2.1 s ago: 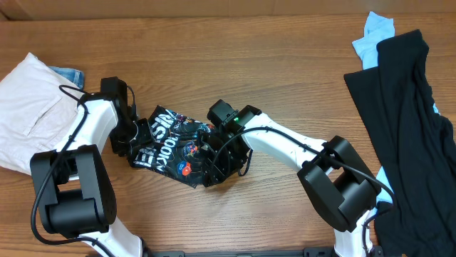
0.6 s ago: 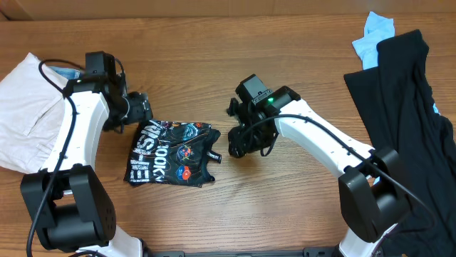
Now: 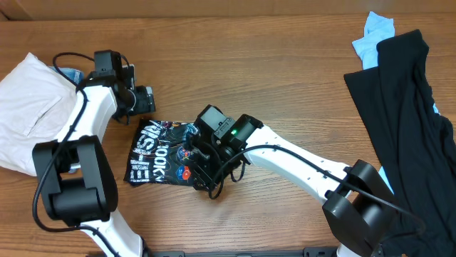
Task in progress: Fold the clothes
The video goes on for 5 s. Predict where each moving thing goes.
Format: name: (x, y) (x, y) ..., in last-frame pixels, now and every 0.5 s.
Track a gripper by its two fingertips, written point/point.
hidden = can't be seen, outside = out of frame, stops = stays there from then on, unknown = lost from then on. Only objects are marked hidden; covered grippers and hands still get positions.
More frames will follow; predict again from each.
black printed T-shirt: (171, 153) (171, 153) (170, 160) (168, 166) (169, 168) (169, 168) (170, 168) (170, 168) (170, 168) (171, 170) (171, 162)
robot's left gripper: (130, 109)/(153, 104) (127, 119)/(149, 114) (121, 128)/(143, 123) (115, 163)/(125, 160) (111, 172)/(129, 165) (114, 108)/(146, 100) (158, 111)/(185, 113) (166, 134)/(185, 132) (171, 132)/(183, 131) (176, 136)/(185, 134) (181, 139)/(181, 139)
robot's right gripper: (197, 188)/(210, 175) (192, 186)/(204, 174) (194, 179)/(209, 169) (204, 164)/(219, 154) (235, 140)/(253, 134) (239, 131)/(258, 124) (240, 132)/(259, 125) (240, 132)/(259, 125) (240, 132)/(259, 125) (240, 132)/(259, 125) (243, 131)/(263, 124)

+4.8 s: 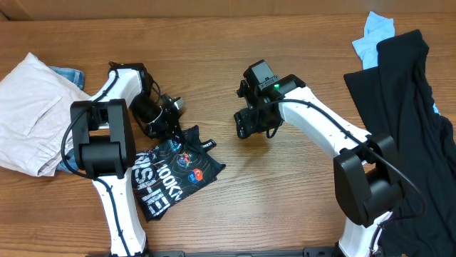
black printed T-shirt: (173, 172) (168, 146) (145, 125) (111, 107) (79, 106) (57, 106) (45, 107) (38, 107) (35, 109) (35, 115) (29, 120)
robot's left gripper: (183, 142)/(184, 142) (164, 110)/(164, 110) (135, 90)/(135, 90) (95, 83)/(95, 83) (45, 84)/(45, 84) (3, 87)/(3, 87) outside outside outside outside outside
robot's right gripper: (240, 132)/(260, 125) (260, 112)/(282, 106) (268, 107)/(290, 102) (270, 111)/(293, 106) stops

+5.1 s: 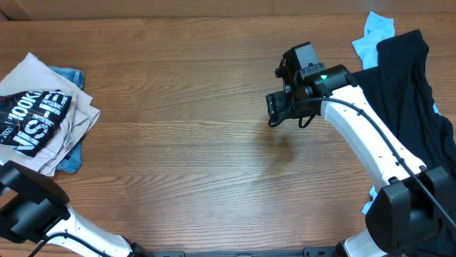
black printed T-shirt: (28, 121) hidden hidden hidden (27, 123) (27, 124) (28, 127) (33, 130) stops
robot's left gripper: outside outside (50, 118)/(62, 109) (53, 134)/(72, 122) (17, 171)/(36, 143) (24, 157)/(43, 135) (48, 157)/(51, 154) (33, 166)/(46, 150) (34, 145)/(43, 134) (39, 183)/(49, 167) (35, 154)/(50, 135)
robot's right gripper: (271, 114)/(296, 108) (271, 114)/(296, 108) (270, 114)/(297, 109) (268, 118)/(301, 112) (269, 120)/(302, 113) (270, 122)/(303, 116) (270, 123)/(303, 116) (270, 123)/(303, 117) (271, 124)/(303, 117) (271, 125)/(304, 118) (270, 121)/(302, 115)

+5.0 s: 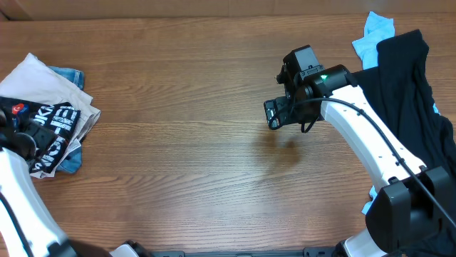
robot's left gripper: (35, 154)/(50, 135) (121, 98)/(159, 95) (117, 101)/(160, 103) (62, 140)/(106, 127) (60, 148)/(105, 133) (63, 148)/(107, 134) stops
robot's right gripper: (270, 121)/(302, 115) (279, 90)/(312, 91) (313, 87)/(350, 92) (330, 118)/(370, 122) (338, 143)/(379, 147) (338, 143)/(379, 147) (340, 151)/(382, 154) (338, 162)/(376, 162) (328, 142)/(365, 139) (324, 146)/(361, 143) (324, 146)/(361, 143)

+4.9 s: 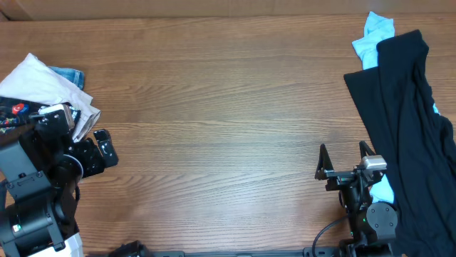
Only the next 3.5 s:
robot's left gripper: (64, 148)/(107, 134) (88, 139)/(132, 133) (105, 160)/(148, 159) (121, 153)/(159, 154) (114, 152)/(152, 150) stops

